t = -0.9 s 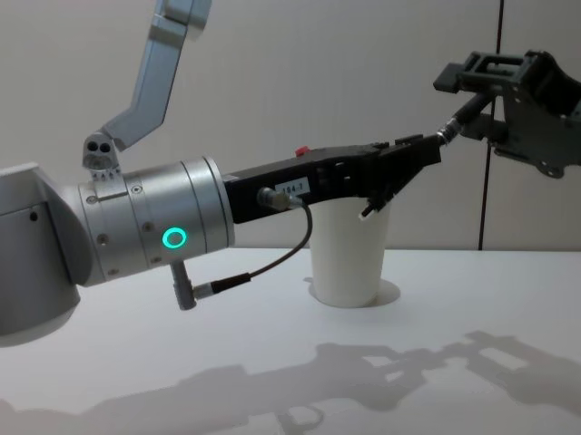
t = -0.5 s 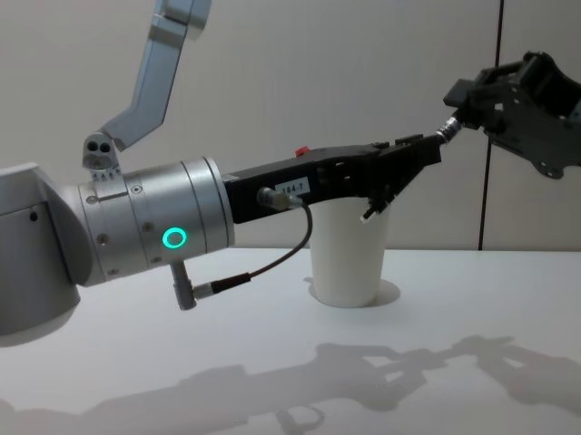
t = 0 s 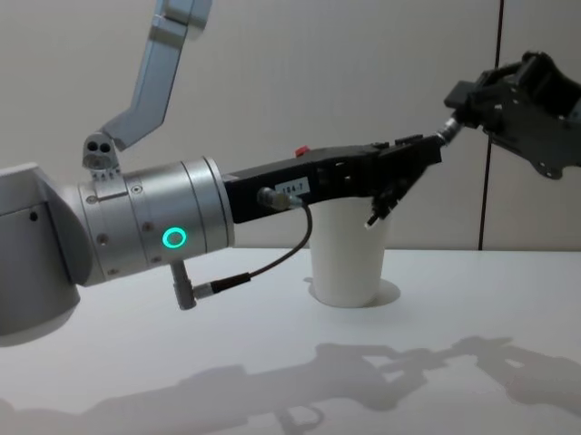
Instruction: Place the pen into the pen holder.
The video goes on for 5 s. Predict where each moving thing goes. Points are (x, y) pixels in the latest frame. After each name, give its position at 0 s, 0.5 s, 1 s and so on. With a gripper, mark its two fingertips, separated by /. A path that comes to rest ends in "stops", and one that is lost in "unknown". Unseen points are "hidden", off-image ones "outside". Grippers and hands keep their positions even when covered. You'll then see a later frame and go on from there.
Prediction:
black and silver pen: (435, 147) (435, 147) (438, 146) (461, 132) (473, 86) (455, 59) (415, 64) (383, 87) (367, 102) hidden hidden
left gripper: (436, 150)/(420, 146) (453, 149)/(409, 147) (465, 149)/(398, 148) stops
right gripper: (452, 97)/(461, 117) (452, 97)/(461, 117) (455, 97)/(464, 116) (473, 86)/(482, 105) (488, 42)/(496, 59) (469, 15)/(477, 29) (423, 20)/(432, 26) (381, 51)/(392, 51) (351, 82)/(371, 81) (332, 98)/(378, 93) (324, 99)/(391, 93)

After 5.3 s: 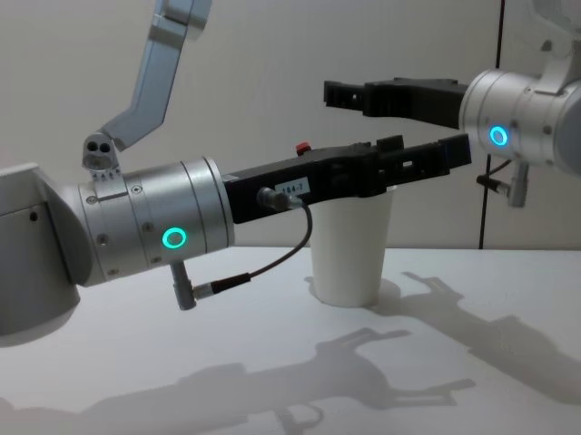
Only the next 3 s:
left gripper: (465, 149)/(398, 148) (465, 149)/(398, 148) (449, 164)/(380, 159) (426, 182)/(357, 171) (379, 204)/(307, 186) (329, 212)/(254, 189) (298, 213)/(221, 186)
right gripper: (328, 93)/(398, 89) (377, 63)/(424, 63) (402, 76)/(452, 77) (429, 95)/(486, 98) (458, 142)/(537, 143) (485, 183)/(566, 177) (500, 204)/(579, 196)

